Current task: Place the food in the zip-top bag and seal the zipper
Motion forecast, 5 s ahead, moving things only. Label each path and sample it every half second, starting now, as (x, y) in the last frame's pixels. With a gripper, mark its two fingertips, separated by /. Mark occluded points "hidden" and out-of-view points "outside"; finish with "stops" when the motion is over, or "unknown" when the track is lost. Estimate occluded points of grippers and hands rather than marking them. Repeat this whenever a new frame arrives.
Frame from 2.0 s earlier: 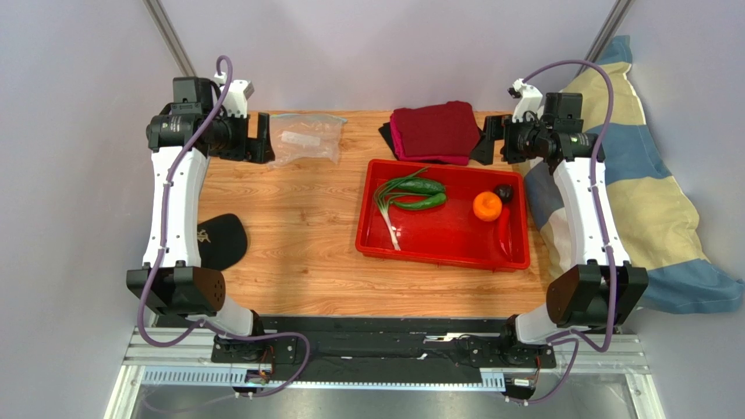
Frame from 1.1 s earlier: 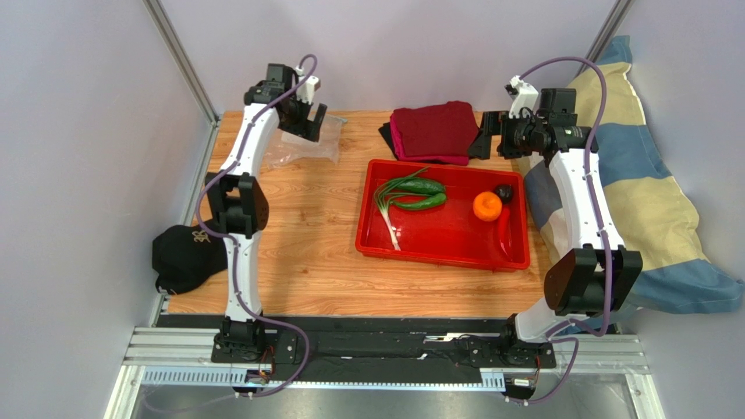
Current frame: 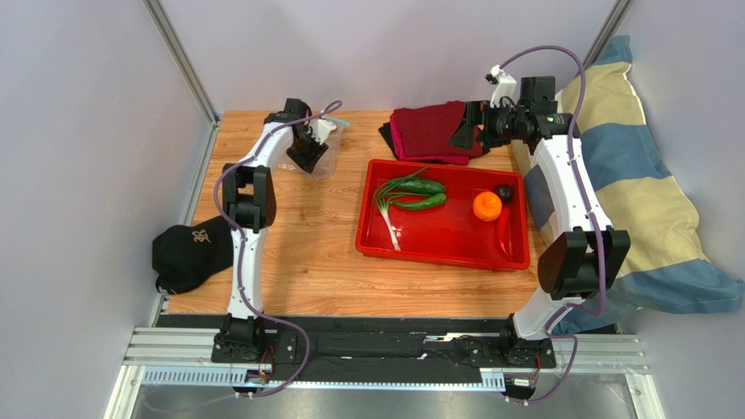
clear zip-top bag: (305, 143) (305, 152) (324, 131) (324, 105) (326, 96) (324, 98) (325, 104) (330, 120) (347, 93) (415, 113) (405, 121)
robot's left gripper: (303, 165)/(312, 173) (305, 170)/(305, 170) (306, 157)/(306, 157) (306, 137)/(306, 137) (305, 123)/(305, 123) (301, 124)/(301, 124) (301, 127)/(301, 127) (309, 141)/(309, 141) (282, 111)/(293, 133) (255, 124)/(276, 143) (265, 105)/(286, 112)
robot's right gripper: (449, 143)/(474, 140) (424, 136)/(446, 136) (399, 104)/(413, 112) (394, 101)/(400, 105) (397, 87)/(406, 86) (383, 88)/(387, 84) (366, 117)/(368, 106) (350, 119)/(351, 113) (357, 82)/(357, 82) (413, 87)/(413, 87) (400, 105)/(400, 105)

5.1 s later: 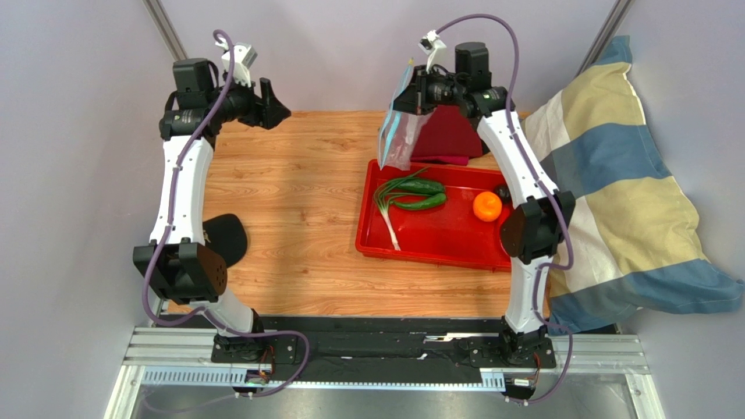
clear zip-top bag: (403, 122) (414, 70) (409, 101) (405, 108) (416, 110) (400, 134) (383, 150) (358, 156) (348, 156) (353, 157) (354, 156)
robot's left gripper: (270, 105)/(291, 112) (275, 116)/(296, 121) (295, 118)/(314, 124) (303, 74)/(324, 83) (307, 57)/(332, 72) (333, 78)/(360, 103) (289, 115)/(319, 133) (297, 104)/(318, 112) (339, 117)/(361, 132) (342, 118)/(362, 134) (339, 111)/(362, 130)
robot's right gripper: (391, 106)/(391, 106) (422, 68)/(422, 68) (396, 92)/(396, 92) (394, 105)/(394, 105) (411, 83)/(411, 83) (390, 127)/(390, 127) (375, 137)/(375, 137) (345, 140)/(345, 140) (338, 136)/(338, 136) (346, 137)/(346, 137) (345, 134)/(345, 134)

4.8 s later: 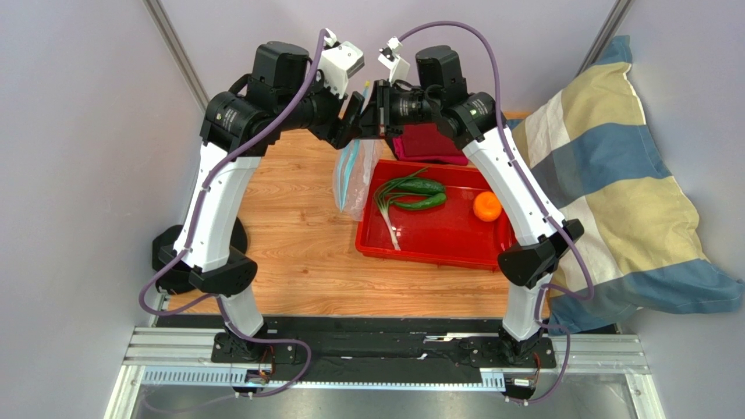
clear zip-top bag: (355, 157) (352, 153) (347, 147) (335, 131) (330, 103) (323, 95) (306, 88) (307, 127) (306, 150) (307, 148) (309, 144)
robot's left gripper: (341, 114)/(363, 132) (337, 104)/(360, 124) (333, 107)/(352, 125) (300, 116)/(300, 116) (299, 94)/(299, 94) (310, 90)/(310, 90) (295, 85)/(295, 85) (295, 120)/(295, 120) (299, 154)/(299, 154) (294, 137)/(294, 137) (297, 138)/(297, 138)
robot's right gripper: (346, 136)/(346, 136) (348, 127)/(348, 127) (348, 115)/(348, 115) (363, 126)/(363, 126) (370, 104)/(370, 104) (390, 93)/(394, 93) (417, 65)/(438, 67) (388, 88)/(407, 93) (386, 94)/(403, 99) (383, 100)/(399, 102) (413, 131)/(434, 126)

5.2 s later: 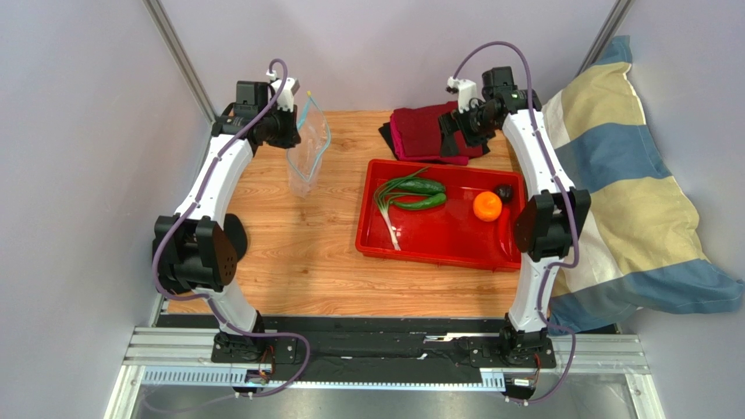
clear zip-top bag: (309, 147) (311, 157) (312, 162) (317, 168) (320, 172) (315, 165) (323, 155) (326, 152) (318, 153) (321, 152) (319, 158)
orange: (488, 206) (488, 206) (488, 206) (451, 174) (402, 128) (378, 100) (369, 104) (352, 118) (336, 129) (330, 145) (317, 166)
robot's left gripper: (300, 140)/(300, 140) (305, 151)/(305, 151) (307, 156)/(307, 156) (311, 161)/(311, 161) (315, 163)/(315, 163) (310, 150)/(310, 150) (318, 145)/(318, 145) (323, 139)/(323, 139) stops
robot's right gripper: (441, 156)/(465, 144) (477, 217)/(501, 200) (476, 215)/(499, 197) (462, 188)/(480, 175) (376, 142)/(389, 125) (370, 109)/(382, 89) (363, 114)/(373, 93) (346, 133)/(354, 113) (331, 141)/(339, 121) (332, 142)/(342, 116) (359, 129)/(372, 115)

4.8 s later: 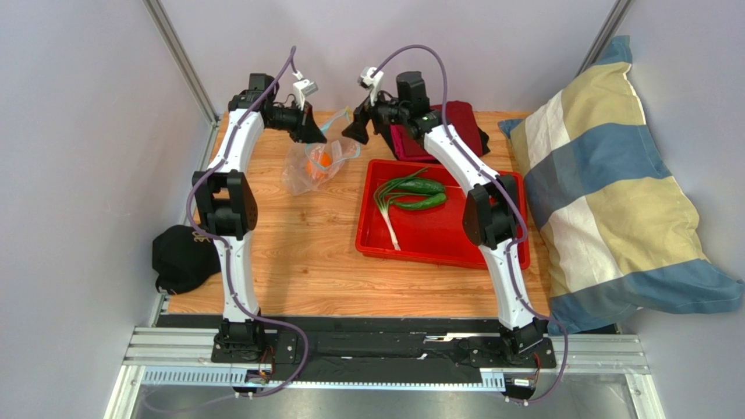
green onion: (393, 205) (393, 205) (393, 205) (393, 205) (393, 207) (391, 182) (391, 153) (393, 176) (392, 210) stops
robot's right gripper: (344, 133)/(357, 113) (375, 143)/(387, 126) (411, 174)/(420, 154) (397, 198)/(393, 173) (392, 198)/(390, 190) (395, 170)/(395, 170) (406, 135)/(406, 135) (401, 168)/(401, 167) (402, 200)/(409, 187) (412, 216)/(422, 198) (402, 210)/(411, 192)

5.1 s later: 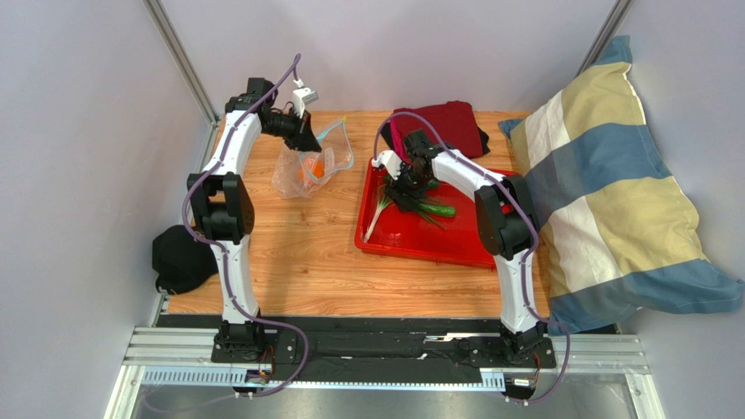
clear zip-top bag: (313, 161) (313, 161) (313, 161) (315, 158) (321, 150) (323, 137) (328, 142) (327, 146) (326, 155) (339, 138) (340, 137)
orange: (311, 169) (311, 169) (311, 169) (313, 168) (315, 163) (315, 150) (323, 155) (328, 160) (330, 170) (337, 156) (339, 161)
green onion: (391, 207) (390, 205) (377, 158) (367, 125) (344, 124) (346, 133) (349, 137) (354, 140) (358, 145) (373, 142) (380, 139)
green chili pepper: (432, 208) (433, 213) (446, 215) stops
robot's left gripper: (321, 150)/(321, 150) (321, 150)/(321, 150) (321, 149)/(321, 149) (320, 144)/(320, 144) (325, 137)/(325, 137) (335, 116)/(335, 116) (346, 118)/(346, 118) (349, 121)/(349, 121) (353, 122)/(353, 122) (348, 120)/(348, 120) (346, 113)/(346, 113)
robot's right gripper: (401, 212)/(409, 195) (402, 193)/(402, 193) (398, 147)/(399, 146) (400, 114)/(401, 114) (369, 116)/(369, 116) (375, 120)/(375, 119) (363, 121)/(363, 120) (351, 117)/(351, 117) (355, 142)/(342, 122) (372, 116)/(373, 87) (379, 115)/(382, 99)

